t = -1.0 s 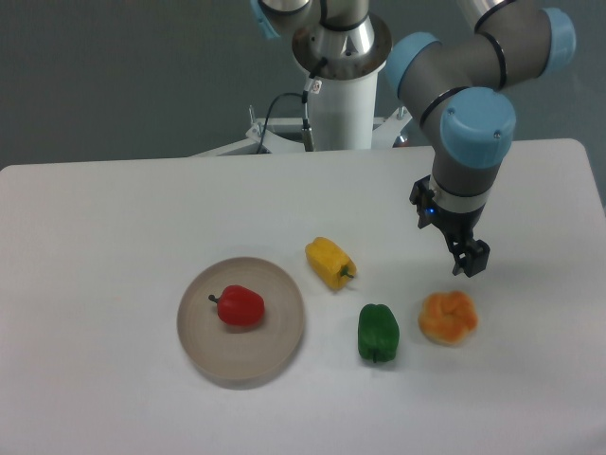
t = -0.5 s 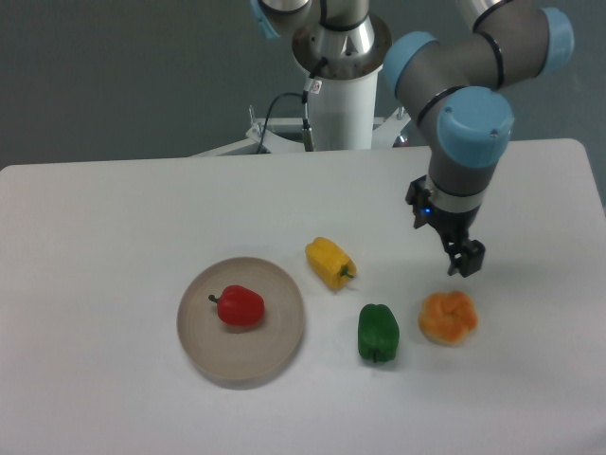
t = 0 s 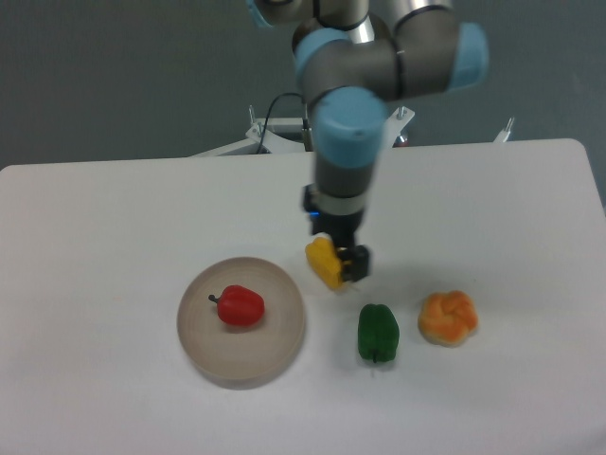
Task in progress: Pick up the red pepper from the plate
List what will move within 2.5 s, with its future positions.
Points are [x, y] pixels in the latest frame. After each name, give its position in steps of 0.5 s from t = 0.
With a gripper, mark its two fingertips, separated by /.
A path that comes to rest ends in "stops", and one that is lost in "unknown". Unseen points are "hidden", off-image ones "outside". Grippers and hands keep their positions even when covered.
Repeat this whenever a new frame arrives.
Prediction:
red pepper: [240, 306] [240, 306] [242, 307] [247, 309] [252, 311] [296, 296]
robot gripper: [358, 278]/[342, 274] [256, 299]/[248, 287] [242, 311]/[238, 296] [244, 321]/[241, 302] [246, 330]/[243, 309] [302, 311]/[291, 294]

